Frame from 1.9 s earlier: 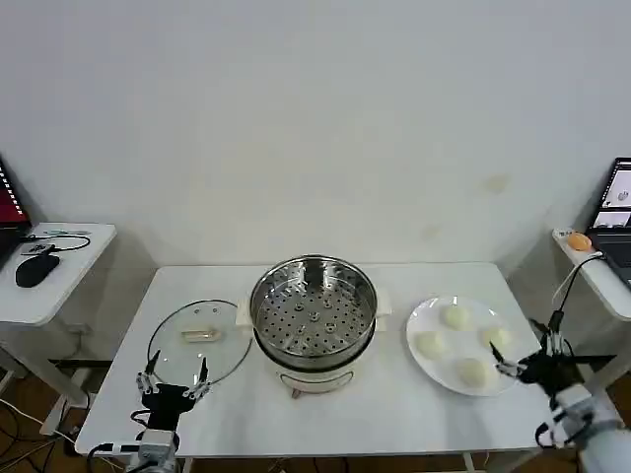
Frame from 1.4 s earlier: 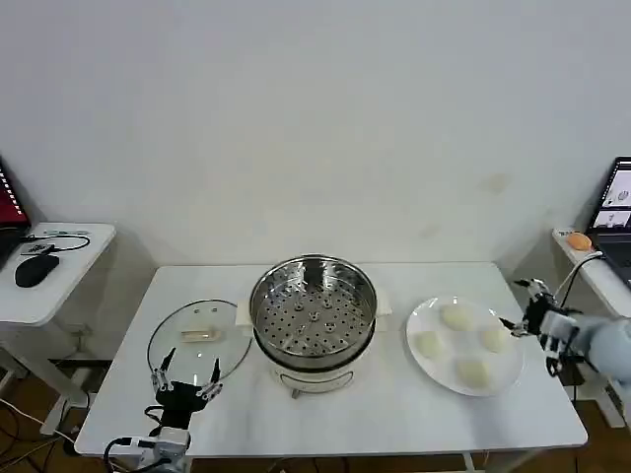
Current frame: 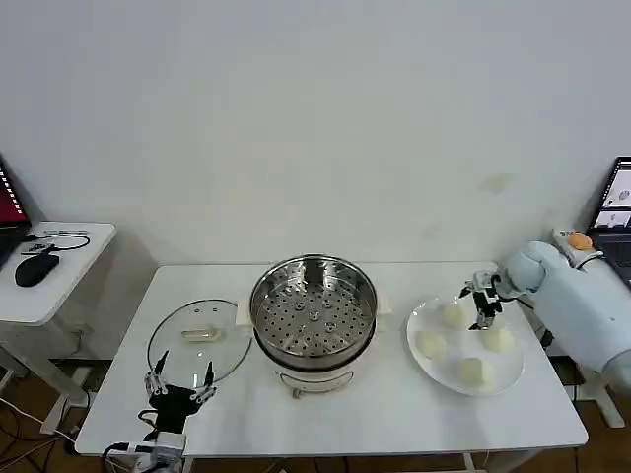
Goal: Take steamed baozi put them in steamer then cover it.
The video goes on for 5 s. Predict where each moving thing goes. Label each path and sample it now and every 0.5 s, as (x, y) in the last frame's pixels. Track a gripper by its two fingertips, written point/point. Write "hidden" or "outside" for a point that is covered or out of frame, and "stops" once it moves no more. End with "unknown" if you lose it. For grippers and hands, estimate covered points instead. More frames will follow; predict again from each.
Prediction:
white baozi: (455, 316) (455, 316) (455, 316) (455, 316) (455, 316) (455, 316) (455, 316) (455, 316) (437, 287) (419, 258) (394, 238)
robot's left gripper: (175, 347)/(213, 356) (174, 347)/(212, 356) (174, 349)/(212, 358) (172, 346)/(210, 355) (176, 346)/(214, 355) (174, 348)/(212, 357) (172, 347)/(209, 356) (171, 347)/(209, 356) (170, 348)/(209, 357) (169, 346)/(208, 355) (161, 344)/(201, 352)
robot's right gripper: (464, 330)/(456, 303) (460, 332)/(453, 309) (461, 330)/(454, 309) (463, 314)/(456, 293) (468, 324)/(459, 297) (461, 330)/(453, 303) (462, 333)/(455, 310) (459, 330)/(453, 310) (459, 312)/(453, 292) (437, 266)/(429, 244) (374, 247)/(362, 226)

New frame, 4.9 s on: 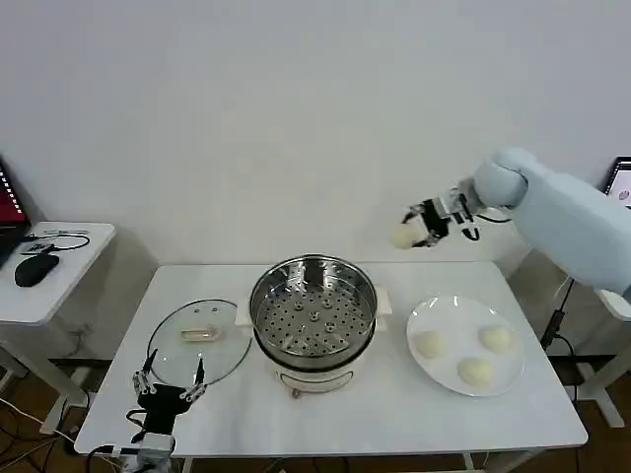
white baozi: (405, 235) (347, 254) (314, 272) (307, 281) stops
robot's left gripper: (163, 345)/(202, 353) (153, 343)/(194, 350) (147, 341)/(188, 347) (146, 341)/(188, 347) (150, 340)/(192, 347) (160, 335)/(201, 344) (165, 331)/(206, 341) (163, 338)/(204, 348) (156, 340)/(197, 350) stops
robot's right gripper: (388, 245)/(377, 223) (338, 269)/(320, 252) (322, 284)/(300, 272) (321, 288)/(295, 280) (322, 284)/(293, 275) (383, 257)/(358, 237) (456, 310)/(439, 282) (462, 347)/(447, 317) (442, 355)/(430, 326) (432, 358)/(420, 330) (428, 356)/(419, 336)

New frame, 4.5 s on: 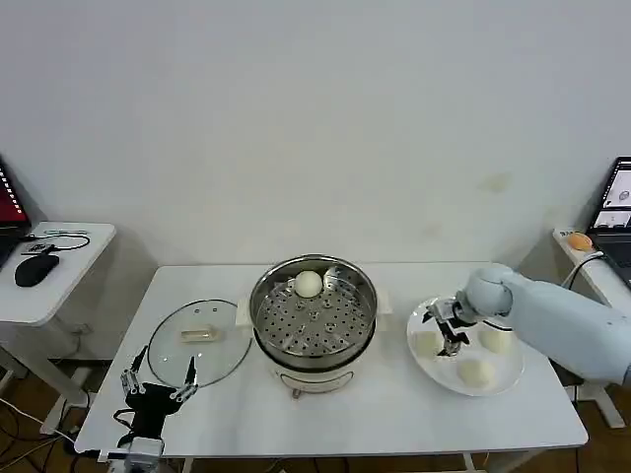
white baozi: (430, 344) (429, 343) (428, 342) (439, 307) (400, 298) (348, 296) (297, 294) (283, 308) stops
robot's left gripper: (154, 342)/(195, 352) (154, 344)/(196, 352) (154, 342)/(196, 351) (159, 339)/(200, 348) (151, 333)/(193, 341) (138, 325)/(182, 332) (132, 323)/(177, 330) (131, 324)/(176, 330) (132, 322)/(177, 329) (140, 320)/(185, 327) (145, 320)/(189, 328)
robot's right gripper: (432, 358)/(420, 330) (428, 356)/(419, 336) (432, 349)/(424, 333) (440, 309)/(433, 291) (389, 270)/(383, 250) (312, 286)/(306, 266) (288, 310)/(283, 291) (277, 322)/(272, 304) (281, 323)/(273, 293) (323, 300)/(313, 269) (424, 305)/(412, 273)

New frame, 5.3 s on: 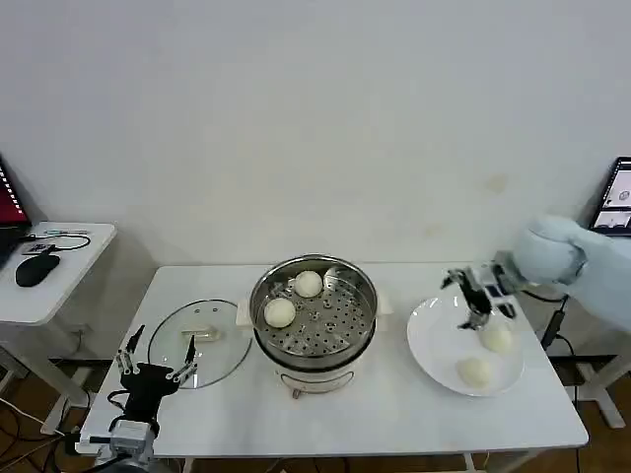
white baozi: (475, 371) (475, 371) (475, 371) (475, 371) (475, 371) (478, 369) (438, 326) (397, 283) (355, 274) (310, 317) (308, 334)
robot's left gripper: (151, 322)/(195, 331) (153, 328)/(195, 337) (147, 332)/(190, 341) (147, 332)/(189, 341) (147, 332)/(189, 340) (144, 331)/(187, 339) (142, 330)/(185, 338) (134, 330)/(178, 337) (116, 331)/(164, 337) (107, 333)/(155, 338) (106, 334)/(155, 338)
robot's right gripper: (467, 342)/(454, 309) (499, 380)/(484, 346) (490, 386)/(475, 353) (485, 389)/(472, 357) (481, 387)/(472, 364) (482, 380)/(473, 358) (477, 319)/(470, 297) (413, 264)/(404, 242) (340, 298)/(324, 279) (318, 330)/(298, 317) (319, 344)/(298, 333)

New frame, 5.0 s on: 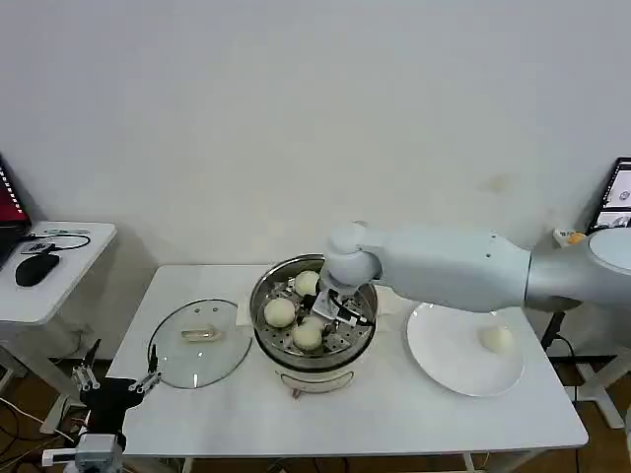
white baozi: (496, 339) (496, 339) (496, 339) (496, 339) (496, 339) (496, 339) (495, 338) (495, 338) (484, 311) (473, 284) (410, 282)
robot's left gripper: (106, 334)/(155, 338) (109, 333)/(157, 337) (118, 327)/(165, 333) (132, 321)/(177, 328) (131, 327)/(175, 335) (132, 331)/(176, 339) (129, 332)/(174, 339) (128, 332)/(172, 340) (129, 334)/(173, 341) (133, 331)/(177, 339) (132, 325)/(177, 333)
robot's right gripper: (319, 344)/(298, 333) (326, 342)/(295, 328) (354, 295)/(329, 273) (453, 297)/(437, 267) (503, 334)/(489, 304) (511, 353)/(499, 323) (507, 355)/(498, 326) (498, 351)/(492, 331) (500, 337)/(494, 316) (465, 294)/(458, 271) (399, 288)/(392, 264)

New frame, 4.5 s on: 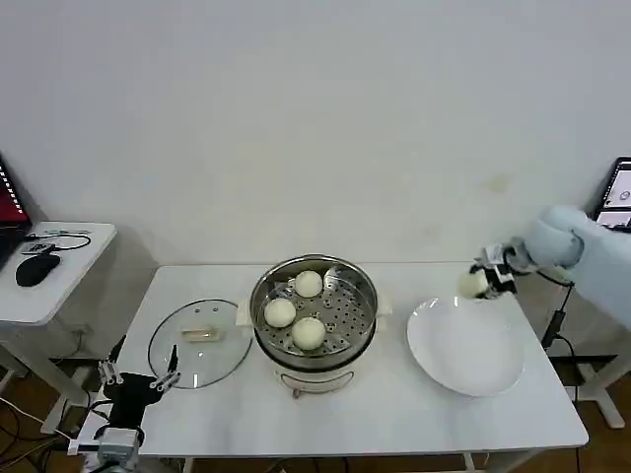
white baozi: (473, 284) (410, 282) (346, 281) (335, 296) (335, 303) stops
robot's left gripper: (133, 331)/(177, 339) (132, 325)/(177, 333) (125, 326)/(170, 333) (121, 327)/(166, 334) (119, 329)/(164, 335) (118, 329)/(164, 335) (123, 327)/(168, 333) (129, 329)/(172, 336) (141, 317)/(176, 332) (176, 317)/(191, 338) (194, 315)/(204, 336)
robot's right gripper: (465, 294)/(458, 271) (399, 288)/(392, 264) (345, 296)/(341, 272) (332, 312)/(330, 289) (334, 315)/(333, 293) (337, 315)/(335, 285) (340, 285)/(343, 253) (340, 241)/(360, 211) (414, 258)/(450, 244) (529, 315)/(575, 312) (567, 343)/(618, 344)

